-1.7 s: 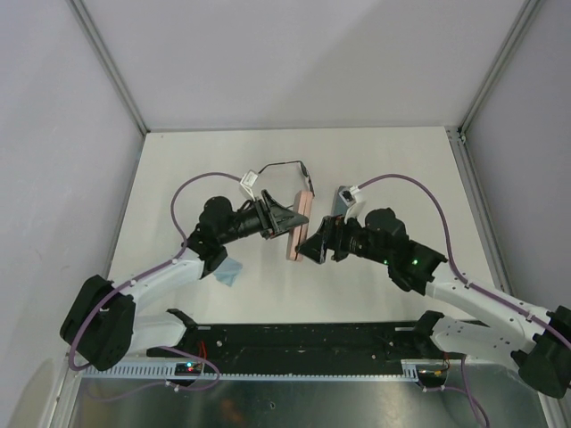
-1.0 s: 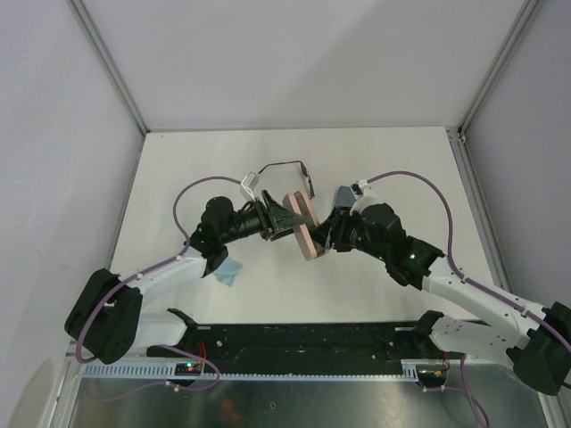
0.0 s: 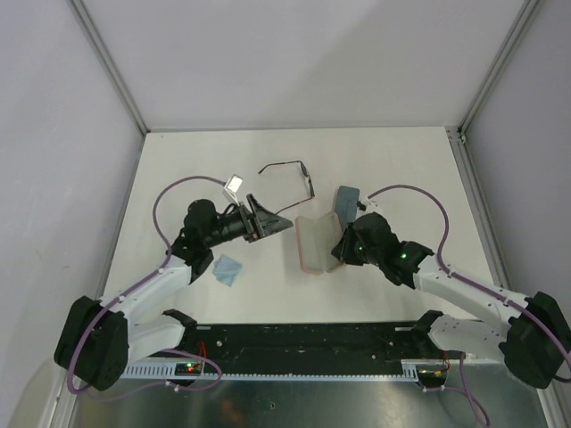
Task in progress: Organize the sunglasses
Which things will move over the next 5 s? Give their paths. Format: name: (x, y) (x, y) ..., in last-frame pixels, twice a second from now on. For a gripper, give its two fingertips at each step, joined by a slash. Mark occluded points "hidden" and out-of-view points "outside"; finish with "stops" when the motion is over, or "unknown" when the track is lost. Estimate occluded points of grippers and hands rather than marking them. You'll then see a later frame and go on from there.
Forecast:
pink glasses case: (319, 243) (316, 253) stops
black sunglasses: (295, 182) (295, 182) (295, 182) (296, 189) (298, 210) (298, 220) (297, 224) (297, 224) (297, 224) (296, 222) (294, 217)
robot's left gripper: (282, 227)/(291, 222) (258, 220)/(281, 218) (272, 209)/(296, 216) (279, 206)/(294, 215) (296, 217)/(296, 217) (299, 220)/(309, 228) (286, 205)/(303, 215) (239, 208)/(253, 207) (246, 221)/(252, 219) (251, 222)/(258, 221) (273, 220)/(280, 219)
robot's right gripper: (333, 252)/(336, 252) (329, 265)/(334, 265) (331, 251)/(344, 254) (343, 247)/(357, 251) (342, 238)/(356, 241) (325, 210)/(339, 211) (328, 213)/(337, 213) (315, 217)/(315, 217) stops

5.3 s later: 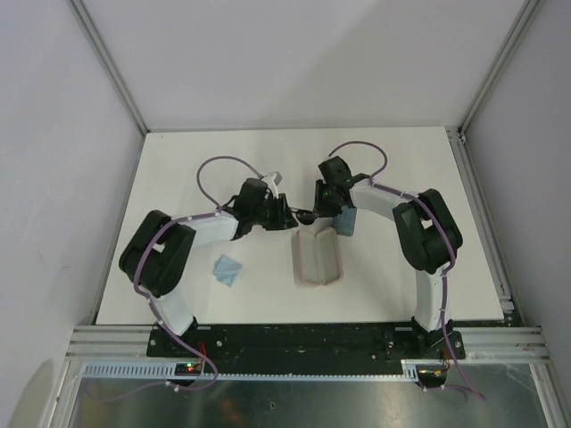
black sunglasses: (294, 215) (294, 215) (294, 215) (297, 206) stops
light blue cleaning cloth: (227, 270) (227, 270) (227, 270) (227, 270) (227, 270) (227, 270) (227, 270) (227, 270) (227, 270) (234, 265) (256, 250)
robot's left gripper: (290, 224)/(297, 224) (265, 199)/(272, 198) (250, 192)/(257, 190) (282, 196)/(289, 195) (300, 209)/(306, 207) (277, 198)/(283, 197) (238, 220)/(255, 217) (216, 271)/(232, 256) (212, 278)/(218, 270) (222, 267)/(222, 267) (256, 242)/(256, 242)
robot's right gripper: (314, 215)/(319, 215) (316, 214)/(320, 215) (315, 214)/(319, 214) (314, 213)/(319, 214) (315, 213)/(320, 214) (320, 211)/(326, 212) (291, 214)/(300, 212) (278, 243)/(285, 241) (283, 242)/(290, 240) (291, 247)/(298, 246) (305, 244)/(312, 243)

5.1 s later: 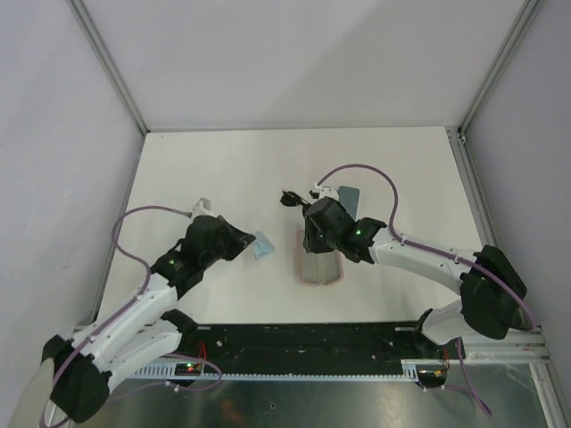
light blue cleaning cloth: (262, 245) (245, 259) (238, 265) (238, 265) (242, 268) (248, 272) (260, 278) (274, 283) (276, 282) (284, 279) (286, 280)
robot's left gripper: (252, 236)/(252, 236) (228, 268)/(245, 253) (217, 261)/(230, 250) (198, 252)/(211, 239) (171, 231)/(187, 218) (175, 233)/(191, 220) (215, 247)/(230, 237) (233, 248)/(249, 242) (240, 244)/(256, 240) (253, 252)/(267, 250) (265, 261)/(270, 261)
robot's right gripper: (304, 244)/(311, 243) (297, 248)/(304, 247) (278, 270)/(285, 268) (255, 283)/(264, 280) (236, 279)/(236, 279) (245, 278)/(245, 278) (298, 281)/(298, 281) (300, 276)/(305, 275) (298, 281)/(299, 281) (308, 270)/(308, 270) (310, 272)/(310, 272)

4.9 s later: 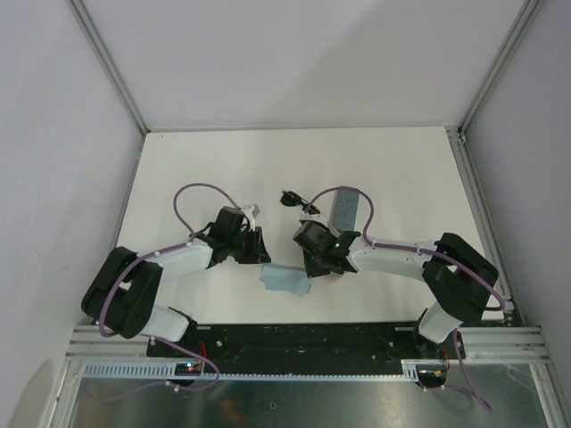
light blue cleaning cloth: (285, 280) (286, 280) (284, 274) (283, 271) (283, 269) stops
robot's left gripper: (264, 260)/(270, 260) (266, 268)/(266, 268) (266, 251)/(269, 251) (250, 254)/(264, 251) (249, 253)/(262, 250) (251, 255)/(263, 252) (254, 262)/(264, 260) (263, 262)/(264, 262) (264, 256)/(264, 256) (269, 242)/(269, 242) (270, 242)/(270, 242)
robot's right gripper: (310, 272)/(310, 272) (307, 273)/(311, 272) (302, 281)/(309, 279) (292, 290)/(298, 288) (289, 289)/(292, 287) (292, 285)/(292, 285) (291, 277)/(291, 277) (291, 278)/(291, 278) (294, 272)/(294, 272) (305, 258)/(305, 258) (308, 254)/(308, 254)

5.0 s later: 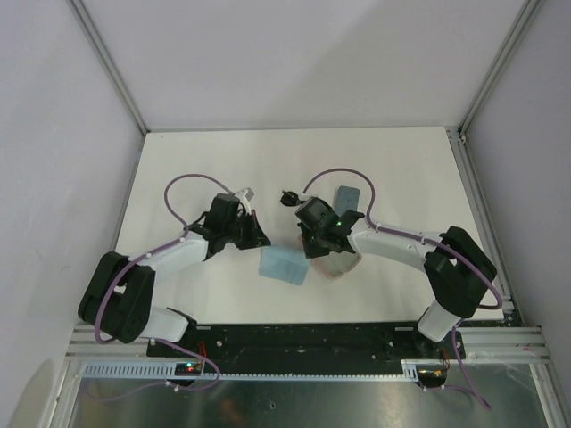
robot's left gripper: (270, 242)/(270, 242) (268, 251)/(268, 251) (265, 260)/(265, 260) (265, 266)/(265, 266) (265, 267)/(266, 267) (251, 263)/(267, 261) (253, 256)/(264, 256) (255, 254)/(264, 255) (258, 254)/(267, 255) (270, 254)/(270, 254) (262, 251)/(274, 252)
robot's right gripper: (308, 254)/(308, 254) (302, 265)/(302, 265) (302, 273)/(302, 273) (302, 278)/(302, 278) (303, 279)/(303, 279) (300, 274)/(306, 272) (305, 266)/(311, 264) stops

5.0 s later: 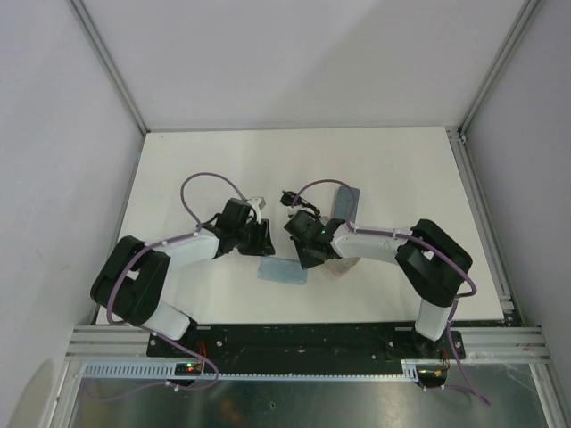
light blue cleaning cloth: (283, 271) (283, 271) (283, 270) (282, 263) (286, 262) (293, 256) (305, 249) (318, 247) (329, 245) (336, 242) (336, 242)
robot's left gripper: (262, 251)/(273, 252) (261, 258)/(267, 258) (266, 256)/(266, 256) (261, 249)/(261, 249) (262, 248)/(262, 248) (273, 242)/(273, 242) (285, 231)/(285, 231) (303, 226)/(303, 226) (316, 223)/(316, 223) (322, 218)/(322, 218) (325, 218)/(325, 218)
robot's right gripper: (307, 264)/(307, 264) (307, 265)/(307, 265) (306, 265)/(306, 265) (306, 261)/(306, 261) (308, 257)/(308, 257) (316, 253)/(316, 253) (327, 248)/(327, 248) (343, 248)/(343, 248) (352, 249)/(352, 249) (357, 245)/(357, 245) (359, 249)/(359, 249)

